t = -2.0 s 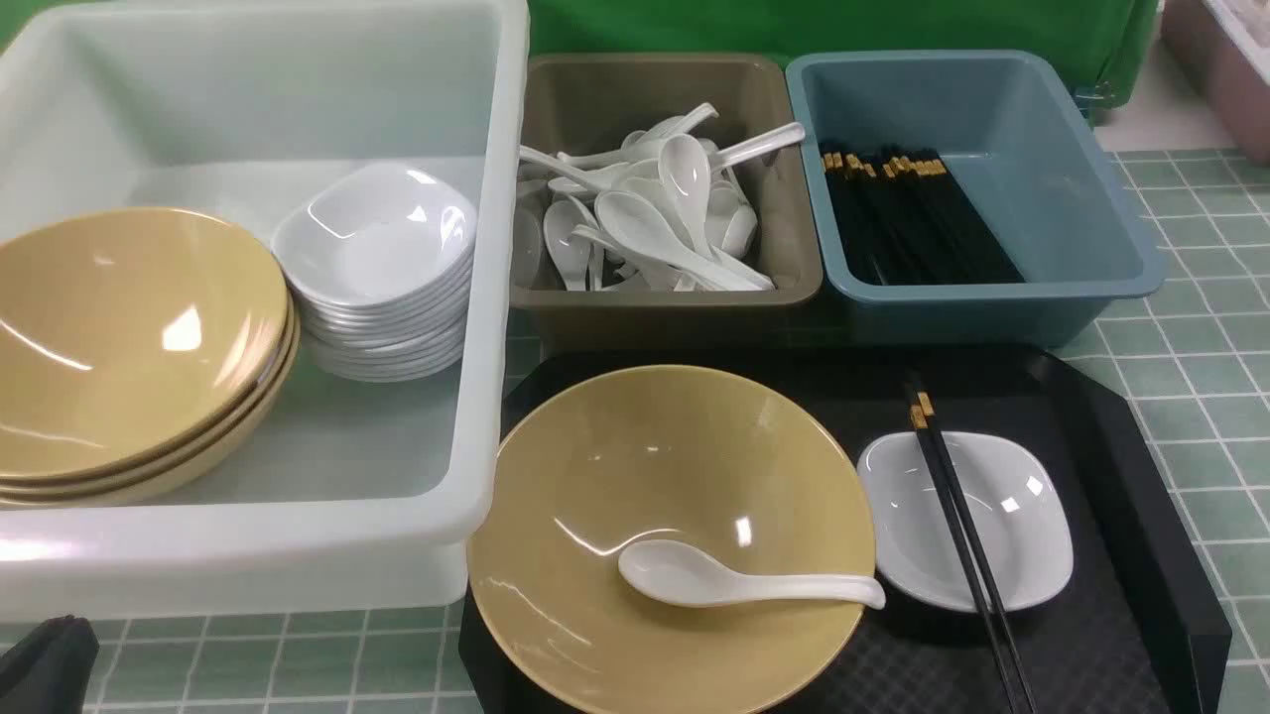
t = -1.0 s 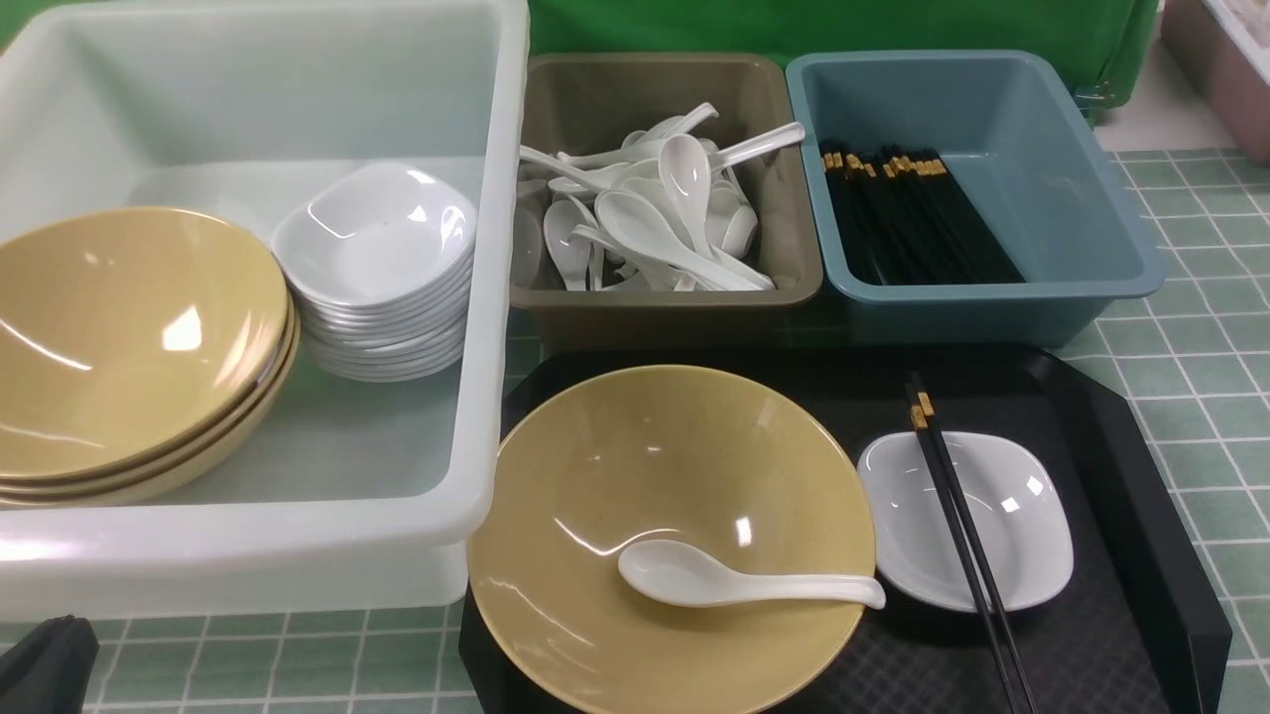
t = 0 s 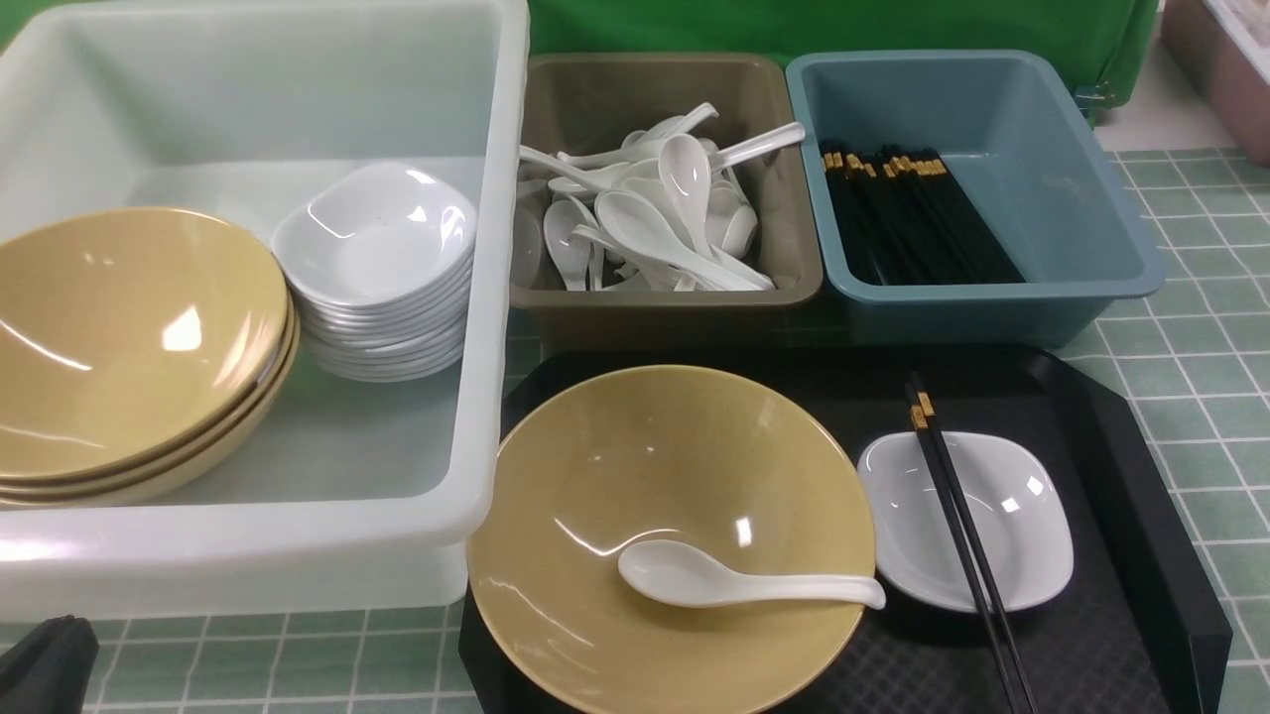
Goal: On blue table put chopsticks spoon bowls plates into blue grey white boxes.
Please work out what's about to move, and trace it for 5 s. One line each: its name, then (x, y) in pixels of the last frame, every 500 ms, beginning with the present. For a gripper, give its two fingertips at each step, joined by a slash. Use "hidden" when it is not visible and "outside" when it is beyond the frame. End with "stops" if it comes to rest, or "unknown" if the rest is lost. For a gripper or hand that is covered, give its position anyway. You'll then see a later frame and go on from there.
pair of black chopsticks: (970, 545) (970, 545) (970, 545) (970, 545) (970, 545) (970, 545) (970, 545) (974, 546) (983, 472) (967, 336) (939, 284)
robot's left gripper: (76, 641)/(77, 641) (130, 598)/(130, 597) (152, 583)/(152, 583) (109, 511)/(109, 511) (139, 492)/(140, 492) (471, 437)/(471, 437) (522, 468)/(523, 468) (522, 445)/(523, 446) (524, 441)/(524, 442) (662, 280)/(662, 281) (694, 236)/(695, 236)
robot's right gripper: outside outside outside outside outside (1134, 543)/(1141, 538) (953, 509)/(1010, 484) (925, 536)/(985, 515) (948, 523)/(971, 515) (955, 171)/(980, 165) (935, 59)/(957, 58)

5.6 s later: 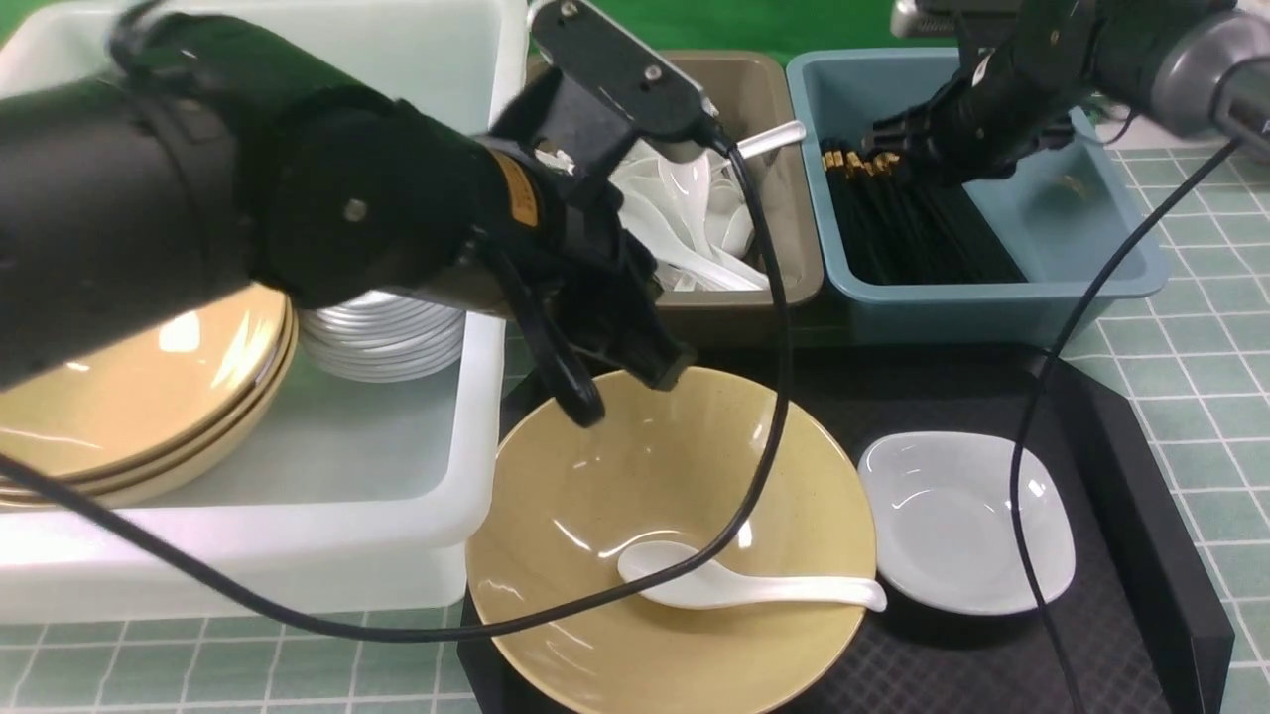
white soup spoon: (738, 577) (738, 577) (738, 577) (738, 577) (740, 576) (744, 458) (743, 267) (708, 192) (700, 208) stops
robot's left gripper: (639, 290)/(639, 290) (410, 348)/(410, 348) (305, 563)/(306, 563) (333, 592)/(334, 592) (330, 585)/(330, 585) (345, 527)/(346, 527) (344, 220)/(345, 220) (401, 253)/(401, 253) (401, 268)/(402, 268) (564, 300)/(564, 300) (605, 323)/(637, 362)
robot's right gripper: (894, 180)/(936, 179) (883, 87)/(941, 59) (788, 331)/(830, 274) (723, 598)/(737, 525) (733, 632)/(744, 547) (743, 574)/(745, 563) (718, 229)/(724, 221) (665, 128)/(673, 123) (677, 182)/(727, 160) (814, 46)/(862, 2) (965, 352)/(992, 312)

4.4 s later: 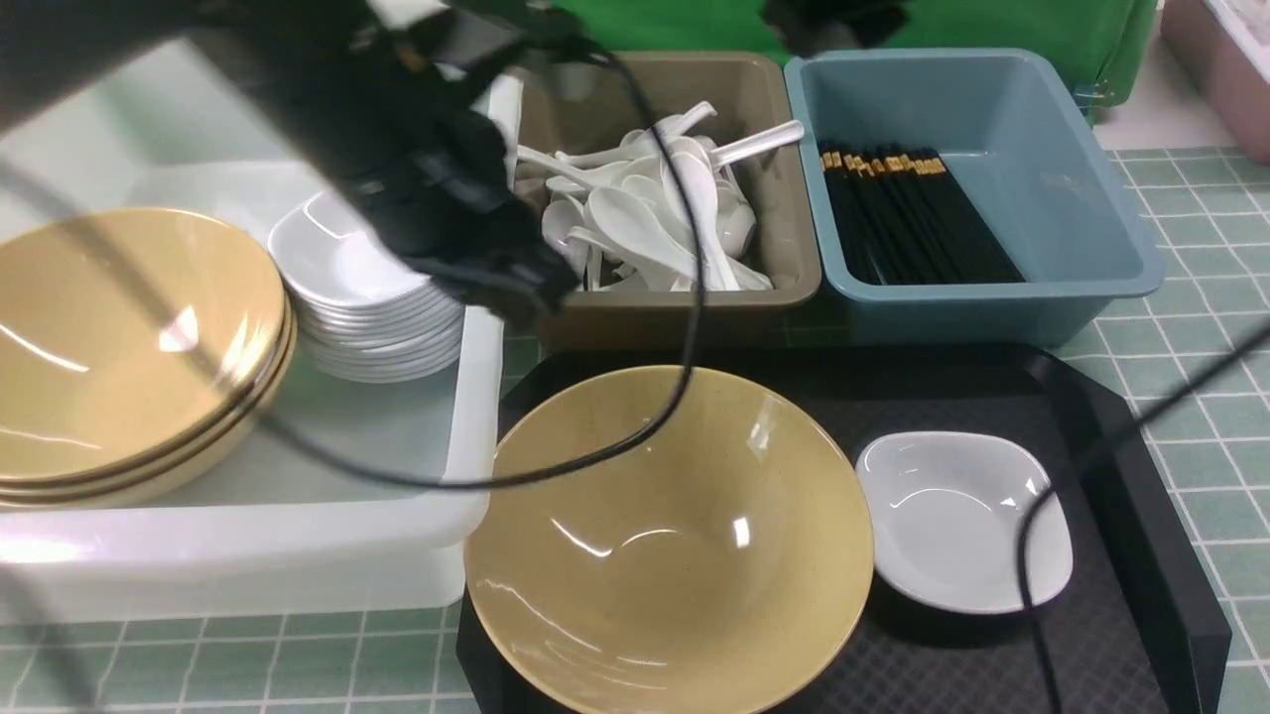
large tan bowl: (671, 539) (671, 539) (671, 539) (723, 486) (545, 339) (237, 256) (144, 300) (95, 328) stops
robot's left gripper: (520, 300)/(521, 300) (607, 316)/(630, 342) (603, 384)/(639, 428) (655, 399)/(656, 401) (468, 210)/(469, 210) outside outside outside outside/(25, 102) (686, 328)/(754, 360) (851, 412)/(912, 446)
robot's right gripper: (798, 37)/outside (941, 307)/(968, 267) (963, 365)/(989, 325) (946, 313)/(952, 304) (722, 216)/(725, 207) (494, 180)/(497, 171) (489, 218)/(493, 209) (497, 227)/(500, 218) (670, 182)/(673, 174) (1180, 317)/(1185, 311) outside

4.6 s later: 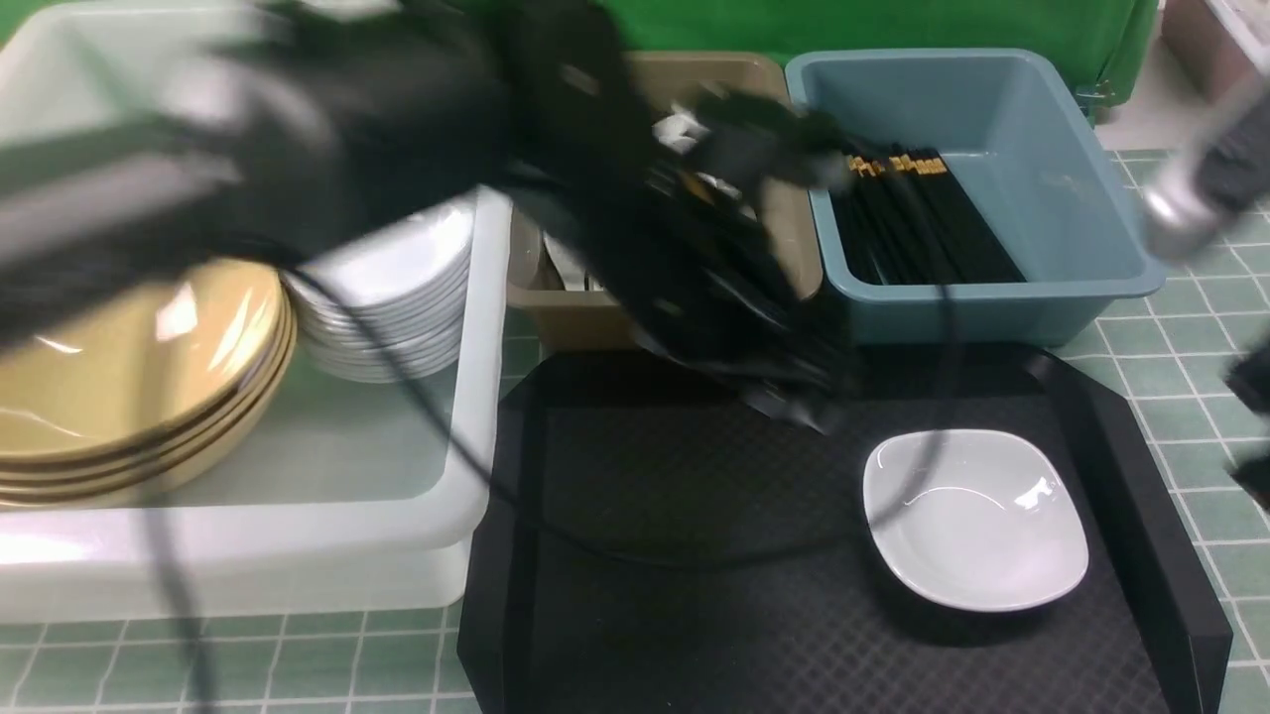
small white dish: (976, 518) (976, 518) (933, 431) (823, 215) (431, 167) (331, 155) (343, 222) (373, 230) stops
robot's left gripper: (758, 374)/(824, 410) (859, 420)/(920, 452) (895, 475)/(918, 491) (784, 182)/(785, 182) (209, 53)/(210, 53) (245, 136)/(246, 136) (254, 210)/(293, 208) (168, 138)/(252, 146) (62, 158)/(62, 158) (19, 454)/(19, 454) (16, 525)/(16, 525)
robot's right gripper: (1245, 379)/(1251, 373) outside outside (1173, 360)/(1177, 353) (603, 342)/(607, 332) (461, 379)/(466, 368) (490, 399)/(494, 387) (535, 380)/(540, 368) (746, 324)/(753, 308) (920, 418)/(929, 397) (1080, 411)/(1091, 386)

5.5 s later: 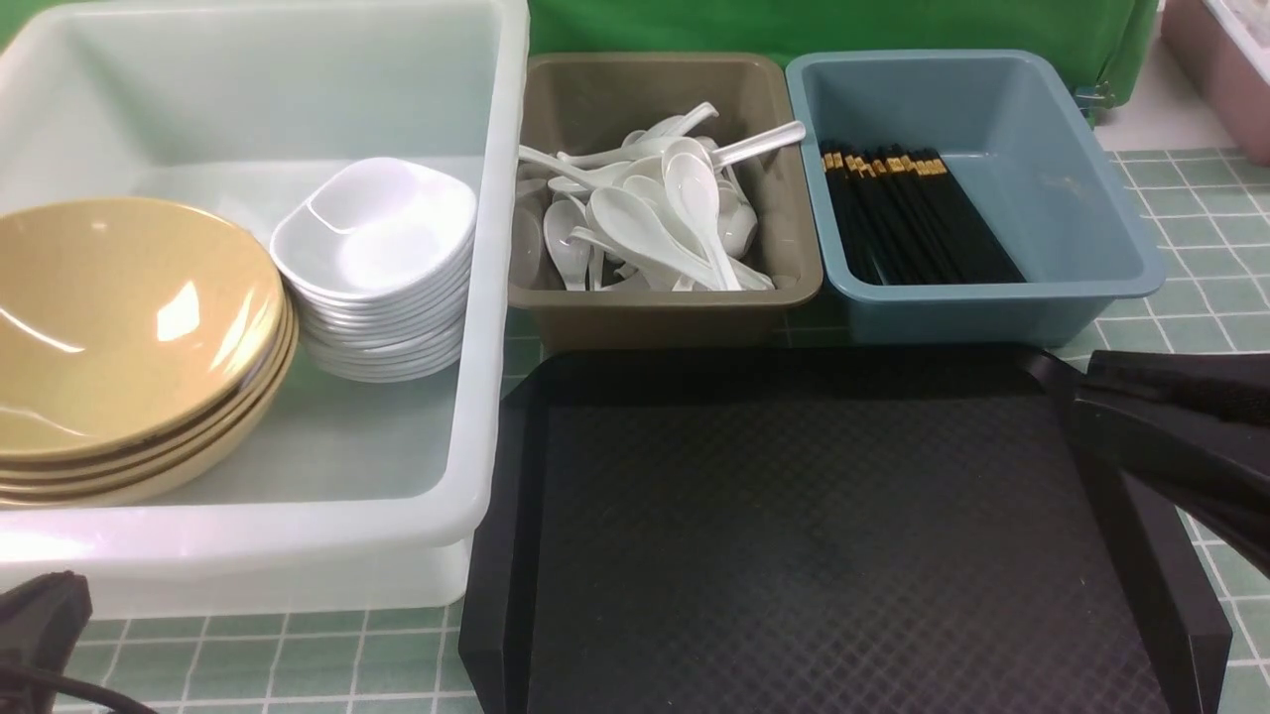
robot's left gripper: (67, 597)/(67, 597) (70, 604)/(71, 605) (70, 604)/(71, 605) (70, 604)/(71, 605) (70, 604)/(71, 605) (70, 604)/(71, 605) (70, 604)/(71, 605) (70, 604)/(71, 605) (121, 604)/(122, 604) (12, 588)/(13, 588) (60, 640)/(60, 640)
robot's right gripper: (1079, 413)/(1092, 384) (1192, 405)/(1198, 398) outside outside outside outside outside stops

